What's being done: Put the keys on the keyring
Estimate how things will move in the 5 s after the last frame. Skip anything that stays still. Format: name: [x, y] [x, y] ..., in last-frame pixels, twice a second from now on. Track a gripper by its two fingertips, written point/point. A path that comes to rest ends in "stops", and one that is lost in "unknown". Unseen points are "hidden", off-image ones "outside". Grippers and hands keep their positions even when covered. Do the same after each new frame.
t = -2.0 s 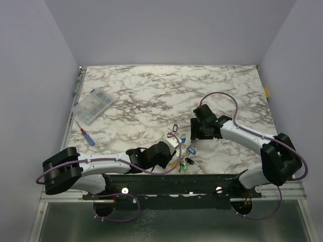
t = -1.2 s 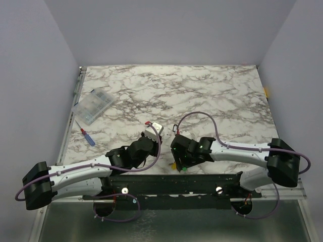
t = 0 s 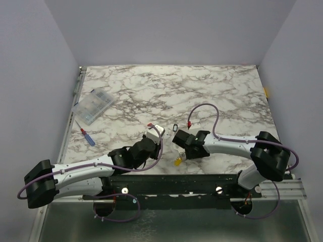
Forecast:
robot's left gripper: [159, 143]/[162, 145] [163, 147]/[166, 149] [153, 136]/[156, 138] stops
robot's right gripper: [192, 155]/[204, 153] [191, 149]/[201, 148] [180, 146]/[189, 148] [182, 150]/[190, 152] [185, 151]/[191, 153] [190, 150]/[193, 150] [184, 149]/[195, 151] [186, 152]/[194, 153] [188, 152]/[193, 153] stops

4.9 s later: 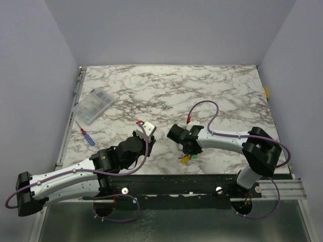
keyring with colored tagged keys: [185, 149] [185, 149] [179, 148] [171, 145] [164, 143] stops
robot's left gripper: [152, 137]/[155, 139] [152, 137]/[155, 140] [152, 138]/[155, 140] [151, 137]/[155, 140] [138, 130]/[144, 132] [137, 130]/[145, 133] [149, 134]/[157, 137] [162, 133]/[167, 134] [161, 136]/[164, 137] [161, 138]/[164, 139] [162, 140]/[164, 140]
robot's right gripper: [190, 151]/[193, 151] [191, 150]/[191, 150] [191, 144]/[191, 144] [176, 144]/[176, 144] [146, 137]/[155, 136] [161, 138]/[170, 137] [178, 131]/[186, 131] [193, 129]/[202, 130] stops

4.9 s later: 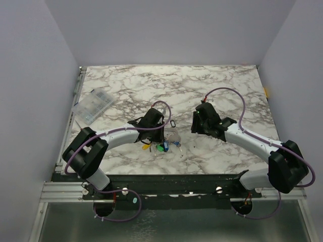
keyring with colored tagged keys: [165, 141] [165, 141] [165, 141] [165, 141] [164, 141] [164, 141] [165, 142] [165, 143] [168, 144] [169, 145] [171, 146]
robot's left gripper: [162, 139]/[164, 140] [164, 138]/[164, 138] [163, 137]/[163, 137] [160, 137]/[163, 138] [157, 136]/[160, 137] [158, 140]/[161, 140] [161, 142]/[164, 142] [160, 136]/[164, 138] [159, 144]/[164, 149] [157, 141]/[162, 147] [161, 141]/[164, 147]
robot's right gripper: [192, 128]/[201, 129] [192, 128]/[200, 129] [184, 133]/[192, 133] [182, 133]/[190, 133] [181, 134]/[189, 134] [181, 135]/[189, 134] stops

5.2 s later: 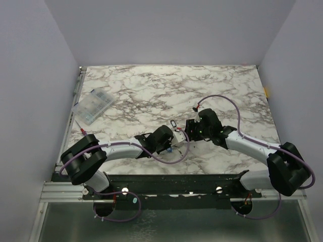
keyring with colored tagged keys: [172, 147] [172, 146] [173, 144] [170, 141] [165, 141] [165, 146] [164, 143] [165, 144] [167, 146] [169, 147] [170, 148]
robot's left gripper: [162, 141]/[164, 145] [163, 141]/[164, 142] [163, 140]/[163, 140] [164, 130]/[164, 130] [164, 134]/[164, 134] [164, 139]/[164, 139] [165, 138]/[165, 138] [165, 137]/[165, 137] [165, 137]/[166, 137] [157, 123]/[163, 135] [164, 129]/[168, 134]
robot's right gripper: [182, 137]/[189, 135] [182, 137]/[190, 136] [182, 136]/[190, 135] [181, 132]/[188, 129] [175, 137]/[177, 130] [168, 139]/[169, 135] [166, 141]/[167, 136] [168, 141]/[168, 140] stops

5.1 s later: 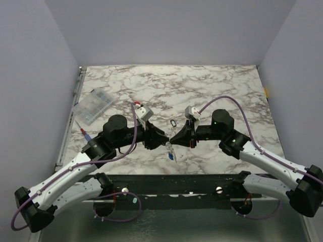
keyring with colored tagged keys: [171, 148] [171, 148] [171, 148] [167, 145] [164, 145] [160, 143] [160, 140] [160, 137] [161, 137] [164, 137] [168, 138]
robot's left gripper: [165, 133]/[169, 138] [169, 141]/[171, 144] [169, 141]/[171, 144] [169, 142]/[169, 142] [167, 134]/[167, 134] [162, 137]/[162, 137] [161, 133]/[162, 133] [162, 131]/[162, 132] [162, 131]/[162, 131] [158, 127]/[163, 132] [154, 128]/[158, 133]
robot's right gripper: [170, 141]/[170, 141] [170, 141]/[170, 141] [170, 142]/[170, 141] [170, 141]/[170, 141] [169, 140]/[169, 140] [171, 143]/[173, 135] [163, 138]/[164, 135] [162, 137]/[162, 136] [162, 136]/[162, 136] [164, 138]/[164, 138] [169, 140]/[169, 140]

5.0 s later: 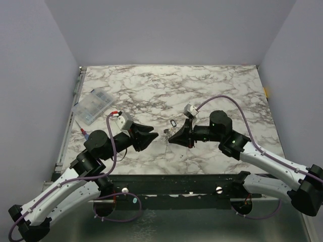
keyring with colored tagged keys: [168, 138] [171, 140] [173, 149] [174, 156] [172, 137] [171, 129] [171, 127] [171, 127] [171, 125] stops
robot's left gripper: [154, 128]/[159, 133] [161, 129]/[166, 138] [159, 125]/[163, 131] [165, 131]/[169, 137] [154, 124]/[160, 134] [157, 121]/[166, 135] [165, 118]/[174, 130] [171, 123]/[171, 123] [170, 122]/[170, 122] [174, 117]/[174, 117] [175, 118]/[175, 118]
robot's right gripper: [169, 140]/[169, 140] [173, 139]/[173, 139] [175, 141]/[175, 141] [176, 148]/[175, 148] [173, 129]/[173, 129] [173, 121]/[173, 121] [172, 122]/[172, 121] [171, 120]/[172, 120] [180, 118]/[186, 113] [182, 132]/[186, 125] [178, 135]/[181, 127]

